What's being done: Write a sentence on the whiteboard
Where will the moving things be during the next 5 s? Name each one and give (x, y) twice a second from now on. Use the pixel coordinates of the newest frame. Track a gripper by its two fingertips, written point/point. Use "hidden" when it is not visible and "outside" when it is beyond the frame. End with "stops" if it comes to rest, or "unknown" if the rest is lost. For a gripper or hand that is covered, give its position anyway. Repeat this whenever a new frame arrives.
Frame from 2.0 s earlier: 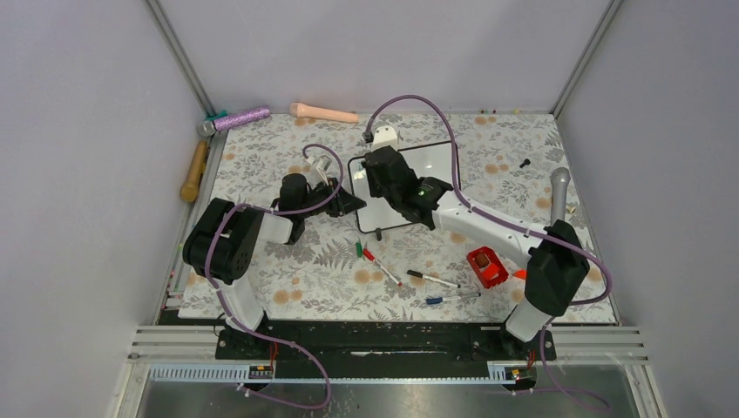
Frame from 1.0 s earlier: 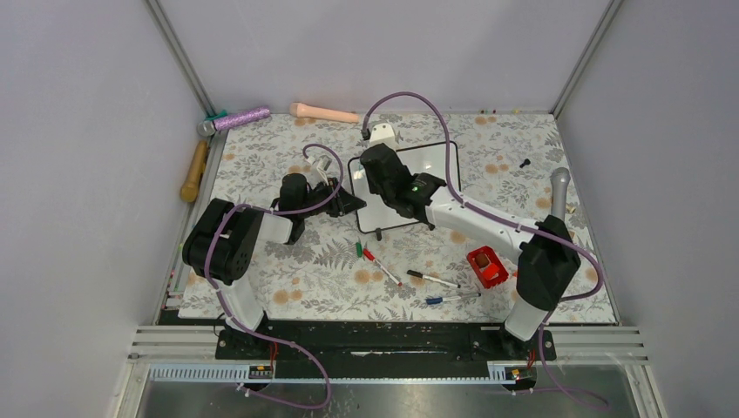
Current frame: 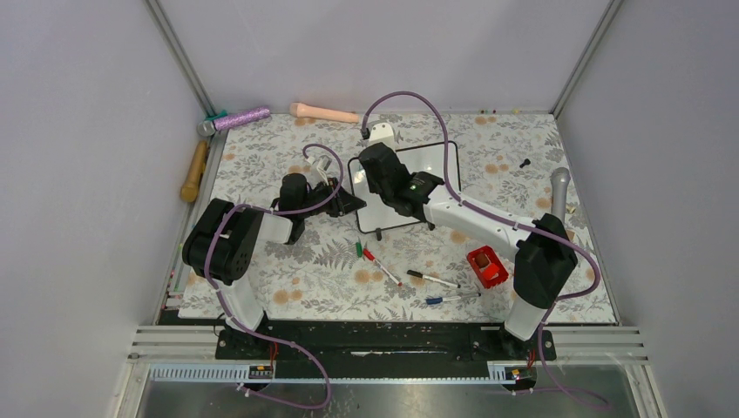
robot's right gripper: (377, 172)/(379, 171) (376, 172)/(378, 171) (377, 173)/(379, 172) (384, 170)/(385, 169) (390, 193)/(392, 192) (390, 189)/(391, 189) (389, 190)/(390, 189) (385, 184)/(387, 183) stops

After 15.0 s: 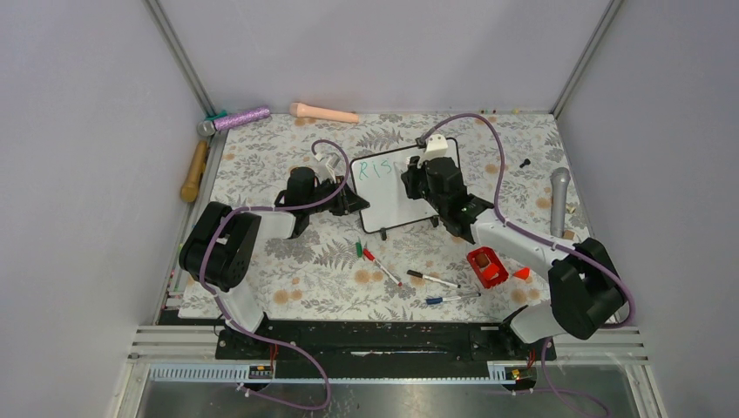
robot's right gripper: (405, 175)/(406, 174) (407, 174)/(408, 174) (410, 173)/(412, 173) (410, 169)/(411, 169) (407, 168)/(409, 168) (404, 170)/(406, 169) (404, 173)/(405, 173) (405, 176)/(407, 176) (410, 179)/(411, 179) (426, 186)/(428, 186) (485, 167)/(486, 167)

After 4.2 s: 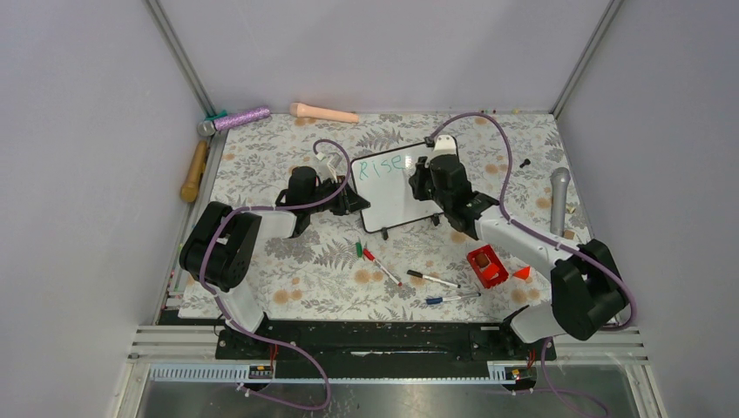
robot's right gripper: (412, 179)/(414, 179) (440, 176)/(442, 176) (487, 162)/(489, 162) (462, 172)/(463, 173) (460, 185)/(461, 186) (464, 185)/(465, 186) (469, 192)/(470, 193) (464, 157)/(464, 158) (449, 155)/(450, 156) (445, 154)/(445, 155) (445, 171)/(445, 172)

